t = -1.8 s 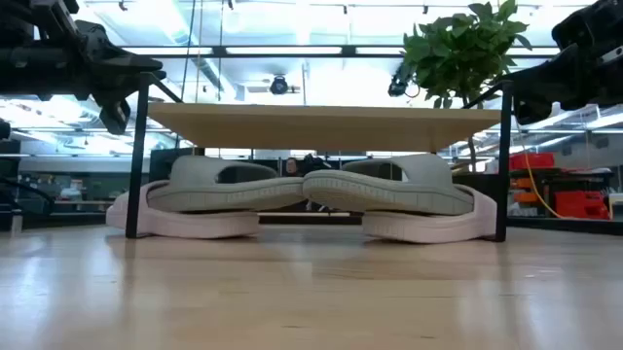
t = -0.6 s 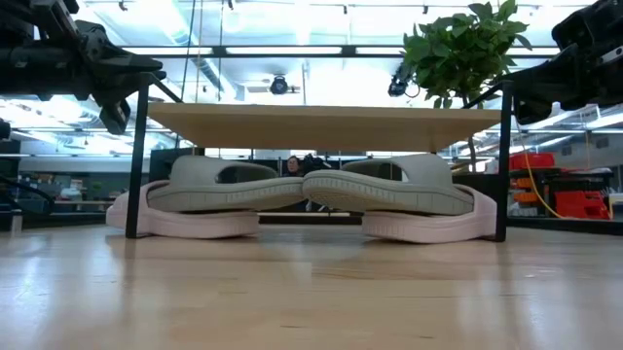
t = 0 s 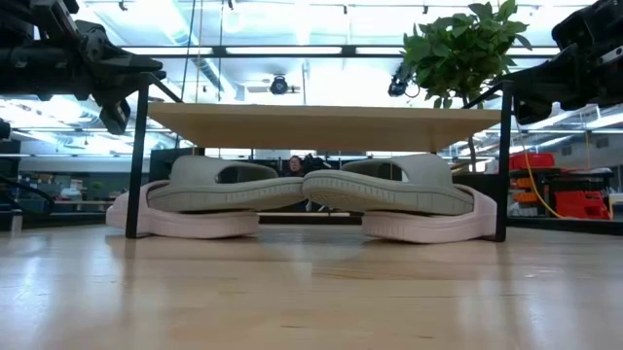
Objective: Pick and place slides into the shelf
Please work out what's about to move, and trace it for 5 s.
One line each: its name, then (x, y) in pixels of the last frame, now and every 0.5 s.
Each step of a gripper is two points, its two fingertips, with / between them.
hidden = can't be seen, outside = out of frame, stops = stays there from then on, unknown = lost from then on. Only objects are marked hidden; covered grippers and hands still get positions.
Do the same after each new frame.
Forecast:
robot's left gripper: (164, 75)/(162, 67) (164, 74)/(162, 67) (164, 75)/(162, 67) (164, 75)/(162, 67) (164, 74)/(162, 67) (166, 76)/(164, 70) (167, 78)/(165, 71) (146, 36)/(145, 31) (118, 40)/(118, 38) (117, 48)/(117, 46) (114, 58)/(114, 55)
robot's right gripper: (484, 75)/(482, 76) (484, 75)/(482, 76) (484, 75)/(482, 76) (484, 75)/(482, 76) (484, 75)/(482, 76) (483, 74)/(482, 76) (481, 70)/(480, 72) (507, 30)/(506, 33) (491, 48)/(491, 51) (497, 84)/(499, 87) (507, 106)/(514, 114)

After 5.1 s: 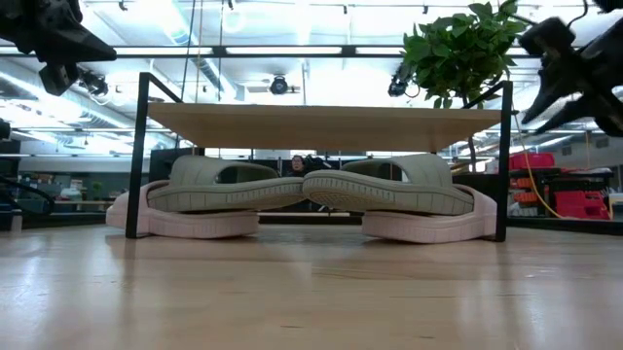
robot's right gripper: (509, 115)/(519, 125) (508, 136)/(524, 147) (494, 156)/(510, 168) (495, 184)/(511, 196) (487, 183)/(509, 200) (478, 187)/(500, 203) (475, 195)/(497, 211) (466, 208)/(489, 223) (479, 218)/(482, 219) (475, 206)/(477, 207) (473, 193)/(474, 195)

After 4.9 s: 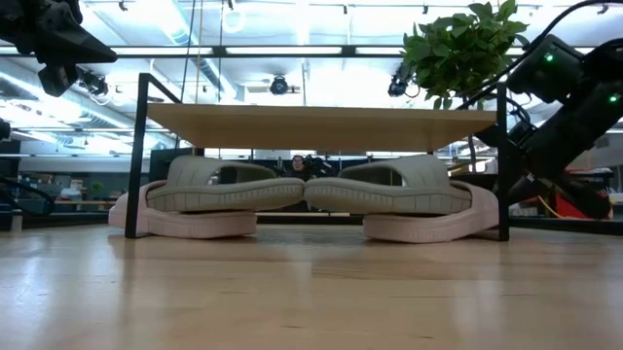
pink slide sandal: (435, 215) (453, 210) (471, 201) (495, 190) (521, 179) (537, 164) (553, 142) (579, 99) (592, 63) (604, 23) (574, 19)
grey slide sandal: (390, 188) (405, 191) (423, 193) (452, 192) (486, 192) (511, 183) (539, 167) (588, 126) (620, 96) (621, 58) (621, 53)
robot's right gripper: (472, 196)/(474, 197) (486, 176)/(487, 177) (496, 159)/(498, 160) (514, 135)/(516, 135) (537, 113)/(539, 113) (554, 95)/(556, 95) (545, 71)/(546, 71) (542, 47)/(543, 48) outside outside outside

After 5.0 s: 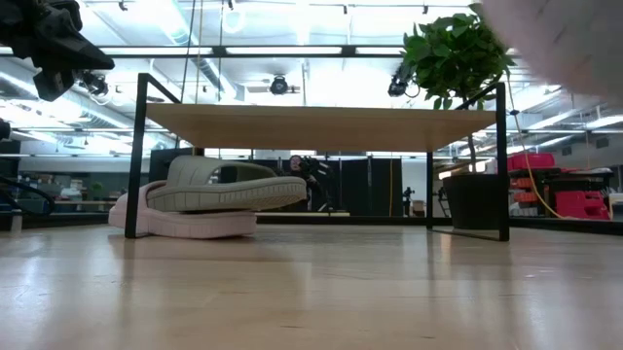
pink slide sandal: (574, 19) (456, 44) (408, 12) hidden (415, 27) (413, 35) (410, 50) (404, 63) (401, 70) (403, 73) (407, 75)
grey slide sandal: (621, 53) (560, 136) (446, 158) (399, 174) stops
robot's left gripper: (112, 67)/(111, 65) (111, 67)/(111, 65) (104, 74)/(104, 71) (104, 74)/(104, 71) (104, 73)/(104, 72) (104, 74)/(104, 71) (106, 70)/(105, 66) (114, 11)/(113, 10) (113, 1)/outside stops
robot's right gripper: outside outside outside outside outside (366, 11)/(367, 12) (368, 24)/(368, 24) (368, 36)/(368, 36) (365, 51)/(365, 52) stops

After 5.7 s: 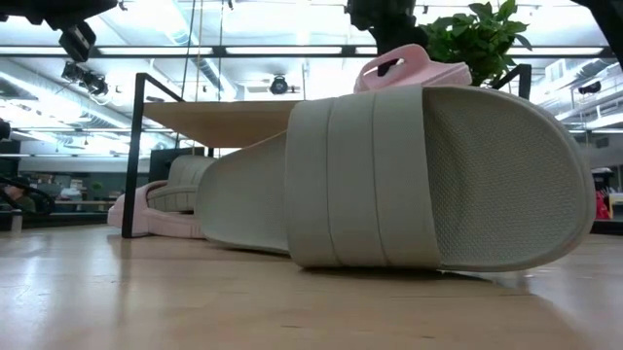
pink slide sandal: (412, 77) (412, 77) (417, 79) (422, 81) (423, 81) (424, 81) (437, 79) (448, 82) stops
robot's left gripper: (114, 5)/(112, 2) (114, 8)/(112, 5) (114, 7)/(113, 5) (114, 7)/(113, 5) (114, 7)/(113, 5) (114, 8)/(112, 4) (114, 8)/(113, 5) (114, 7)/(113, 6) (114, 9)/(113, 7) (114, 14)/(112, 10) (114, 78)/(117, 67)
robot's right gripper: (375, 71)/(376, 71) (374, 70)/(375, 71) (383, 85)/(384, 85) (386, 89)/(387, 89) (386, 89)/(387, 89) (386, 89)/(386, 89) (400, 107)/(400, 107) (399, 107)/(403, 108) (399, 87)/(405, 91) (361, 61)/(368, 70) outside/(321, 16)

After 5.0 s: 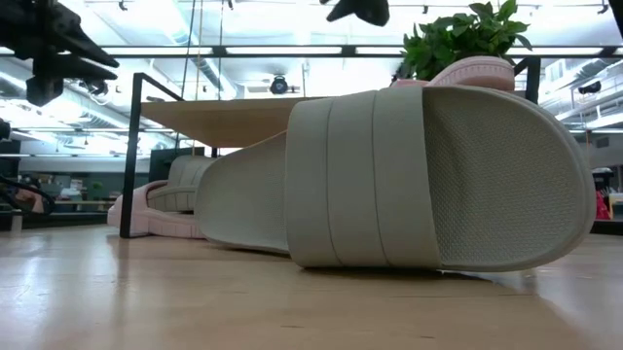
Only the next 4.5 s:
grey slide sandal: (397, 179) (397, 179) (397, 179) (397, 179) (397, 179) (397, 179) (397, 179) (397, 179) (397, 179) (387, 87)
robot's left gripper: (114, 78)/(117, 67) (120, 102)/(131, 76) (130, 133)/(144, 114) (140, 126)/(149, 109) (136, 125)/(141, 107) (130, 120)/(132, 101) (156, 86)/(156, 60) stops
robot's right gripper: outside/(321, 16) outside/(316, 4) outside outside outside outside outside/(538, 45) (447, 77)/(469, 122) (453, 135)/(472, 166) (535, 49)/(536, 61)

